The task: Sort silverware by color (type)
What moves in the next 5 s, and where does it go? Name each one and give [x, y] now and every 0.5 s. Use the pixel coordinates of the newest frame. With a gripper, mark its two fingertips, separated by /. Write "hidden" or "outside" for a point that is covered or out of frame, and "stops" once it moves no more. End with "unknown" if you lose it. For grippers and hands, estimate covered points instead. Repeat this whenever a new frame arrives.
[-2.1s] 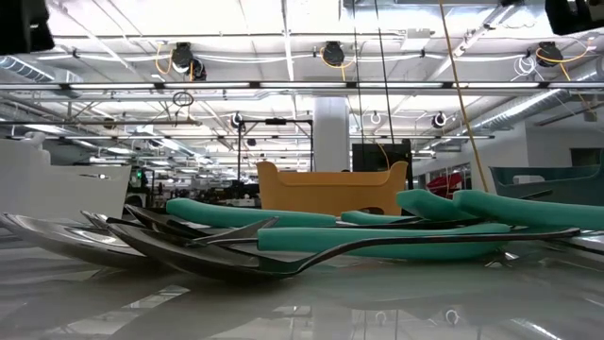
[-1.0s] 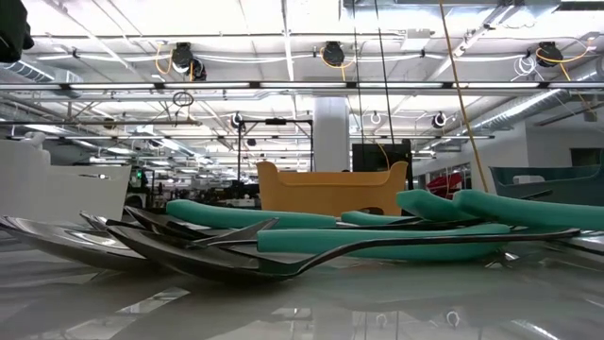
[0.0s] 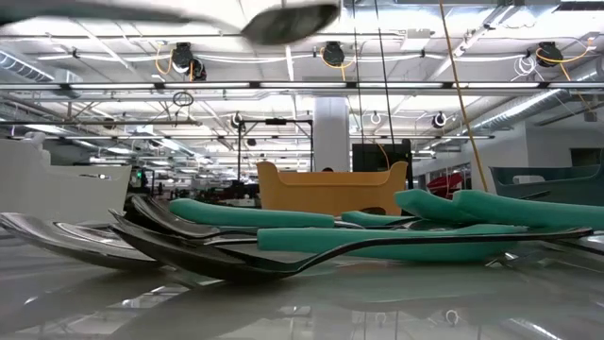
spoon with dark green handle: [123, 13] hidden hidden hidden hidden hidden hidden hidden hidden [562, 78] [569, 104]
robot's left gripper: outside outside outside outside outside outside [342, 2]/outside [324, 10]/outside [301, 17]/outside stops
robot's right gripper: outside outside outside outside outside outside outside outside [532, 46]/[534, 48] [568, 89]/[570, 89] outside

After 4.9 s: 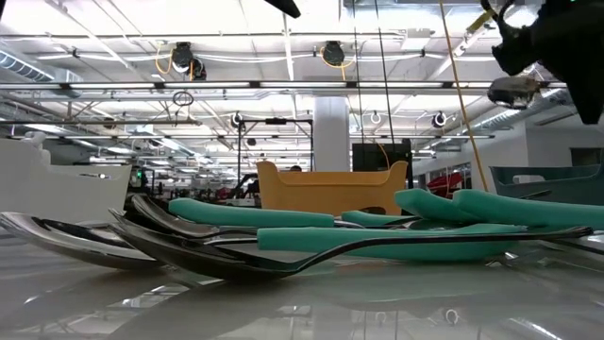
spoon with dark green handle: [568, 96] [571, 135] hidden hidden hidden hidden hidden hidden hidden [559, 178] hidden
dark teal plastic bin: [559, 192] [559, 192] [561, 192] [561, 192] [561, 192] [561, 192] [561, 192] [561, 192] [555, 192] [547, 192] [546, 192]
robot's left gripper: [301, 17]/outside [301, 16]/outside [300, 13]/outside [297, 1]/outside [298, 0]/outside outside outside stops
robot's right gripper: [602, 129]/outside outside outside outside outside outside outside outside outside outside outside

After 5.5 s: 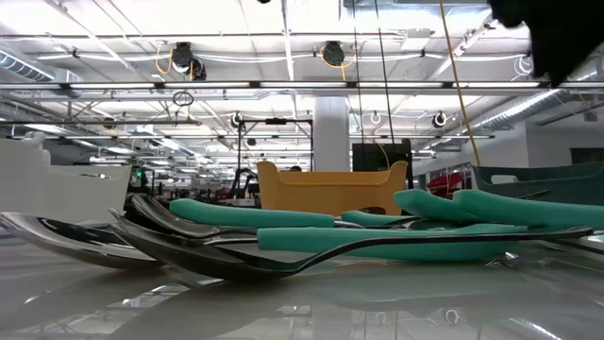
spoon with dark green handle: [75, 236] [75, 236] [75, 236] [75, 236] [75, 236] [75, 236] [103, 183] hidden hidden hidden hidden
robot's left gripper: [269, 3]/outside [251, 54]/[271, 14] [175, 102]/[205, 80] [71, 113]/[87, 99] [15, 222]/[29, 231] [48, 256]/[61, 261] [83, 211]/[86, 211] [237, 34]/[242, 31] outside outside outside
robot's right gripper: [541, 85]/[557, 92] [488, 6]/[497, 29] outside outside outside outside outside outside outside outside outside

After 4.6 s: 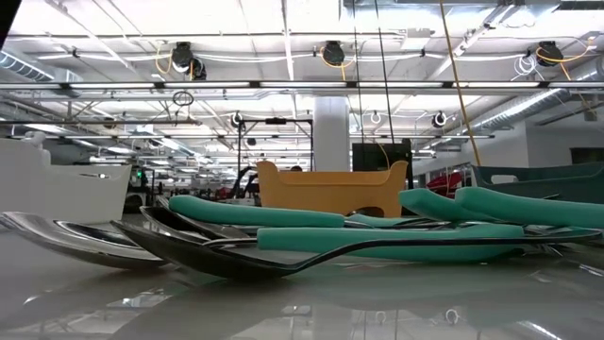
spoon with dark green handle: hidden hidden hidden [444, 3] [543, 57] [572, 122] [574, 169] hidden hidden hidden hidden
robot's right gripper: outside outside outside outside outside outside outside outside outside [535, 11]/[547, 46] outside/[540, 18]

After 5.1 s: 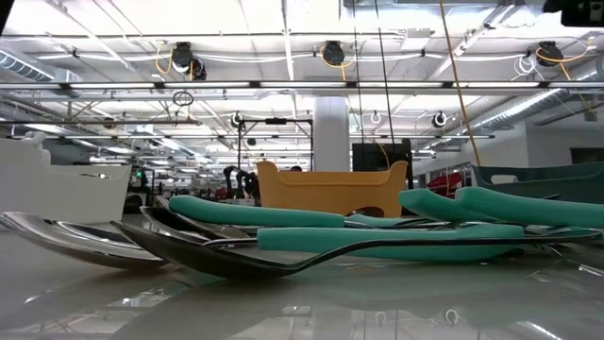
utensil with turquoise handle: [324, 220] [324, 220] [324, 220] [324, 220] [324, 220] [324, 220] [325, 220] [327, 220] [351, 176] [376, 58] [372, 45]
utensil with turquoise handle: [483, 215] [483, 215] [483, 215] [483, 215] [483, 215] [483, 215] [483, 215] [483, 217] [514, 191] [505, 215] [528, 217]
utensil with turquoise handle: [413, 225] [413, 225] [413, 225] [413, 225] [413, 225] [413, 225] [413, 225] [413, 225] [396, 225] [411, 224] [413, 226]
robot's left gripper: outside outside [335, 87]/[338, 51] [325, 155]/[322, 149] [239, 159]/[227, 143] [256, 184]/[246, 175] [262, 225]/[255, 226] [259, 238]/[257, 240] [283, 186]/[285, 183] [310, 79]/[312, 67] [324, 58]/[326, 50]
robot's right gripper: outside/[558, 13] outside outside outside outside outside outside outside outside outside outside

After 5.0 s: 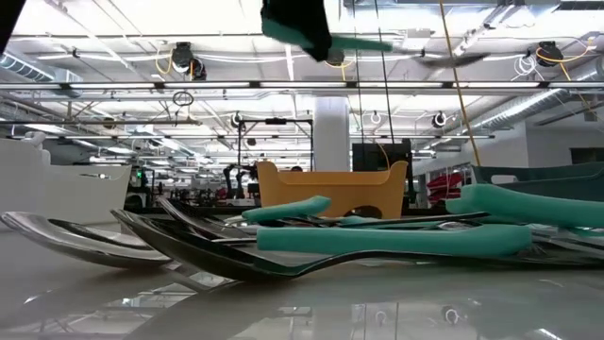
utensil with turquoise handle: [372, 45] [338, 108] [332, 124] [336, 143] hidden hidden hidden hidden hidden hidden hidden
robot's left gripper: [324, 58]/[326, 50] [302, 111]/[300, 108] [303, 122]/[301, 120] [304, 152]/[301, 152] [307, 173]/[303, 173] [303, 166]/[301, 165] [343, 86]/[352, 74] [409, 22]/outside [502, 85]/[574, 40] [478, 190]/[549, 180] [475, 216]/[506, 215]

